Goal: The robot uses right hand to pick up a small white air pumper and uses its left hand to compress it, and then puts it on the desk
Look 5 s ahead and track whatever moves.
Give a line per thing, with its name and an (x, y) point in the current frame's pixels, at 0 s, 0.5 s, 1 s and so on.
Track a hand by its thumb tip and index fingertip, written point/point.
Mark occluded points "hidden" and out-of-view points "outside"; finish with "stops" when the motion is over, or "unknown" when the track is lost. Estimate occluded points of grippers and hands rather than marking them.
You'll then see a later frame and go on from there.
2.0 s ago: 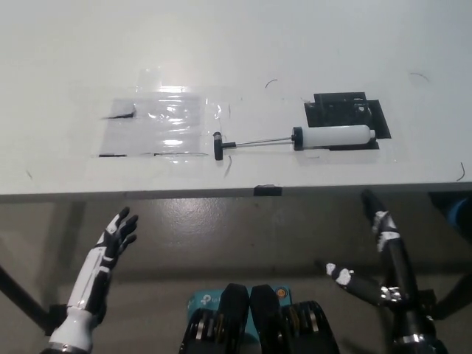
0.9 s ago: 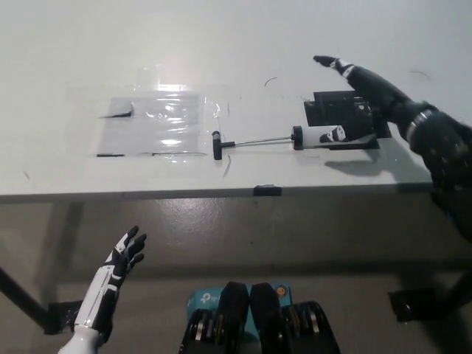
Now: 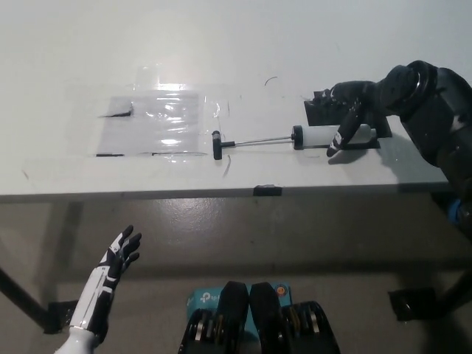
small white air pump with black T-handle: (307, 138) (307, 138) (307, 138) (308, 122) (328, 108) (340, 95) (330, 94) (299, 85) (276, 108) (253, 145) (244, 172)
left robot hand: (118, 257)/(131, 228) (116, 261)/(128, 232) (116, 260)/(129, 231) (114, 257)/(127, 228) (108, 250)/(122, 218) (108, 250)/(122, 218) (105, 250)/(120, 219) (99, 253)/(117, 221) (61, 207)/(83, 165) (33, 128)/(59, 83) (42, 96)/(68, 53)
right robot hand: (330, 154)/(314, 100) (332, 164)/(319, 109) (333, 167)/(322, 111) (325, 142)/(323, 105) (342, 135)/(328, 95) (357, 126)/(350, 87) (346, 126)/(338, 86) (321, 120)/(307, 74) (302, 135)/(284, 95) (285, 174)/(259, 131) (280, 199)/(251, 156)

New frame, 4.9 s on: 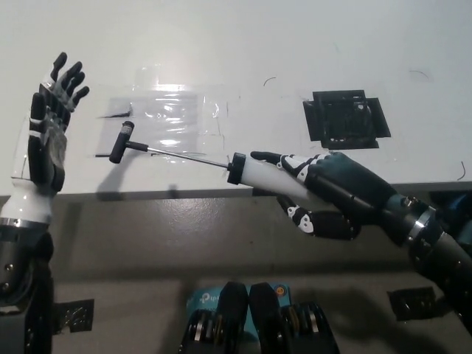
small white air pump with black T-handle: (245, 170) (239, 178) (235, 182) (236, 184) (233, 184) (240, 188) (257, 174) (283, 121) (319, 86) (333, 116) (344, 131)
left robot hand: (38, 96)/(63, 55) (58, 97)/(88, 47) (86, 118)/(120, 67) (105, 122)/(140, 72) (132, 125)/(172, 68) (156, 135)/(194, 74) (108, 143)/(149, 83) (76, 179)/(118, 118) (94, 268)/(132, 207) (88, 287)/(123, 231) (84, 286)/(119, 230)
right robot hand: (280, 198)/(252, 155) (277, 204)/(247, 161) (272, 206)/(242, 165) (268, 206)/(237, 165) (246, 204)/(215, 164) (249, 204)/(219, 167) (272, 195)/(237, 157) (296, 140)/(265, 100) (330, 109)/(306, 67) (341, 135)/(313, 94) (334, 160)/(311, 94)

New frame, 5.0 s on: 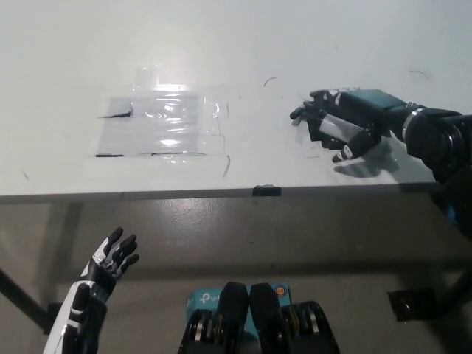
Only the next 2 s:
left robot hand: (84, 286)/(119, 230) (86, 271)/(121, 215) (83, 247)/(116, 199) (82, 241)/(112, 199) (81, 255)/(111, 215)
right robot hand: (334, 160)/(311, 94) (326, 78)/(336, 0) (315, 184)/(340, 95) (308, 253)/(343, 159) (307, 261)/(344, 167)

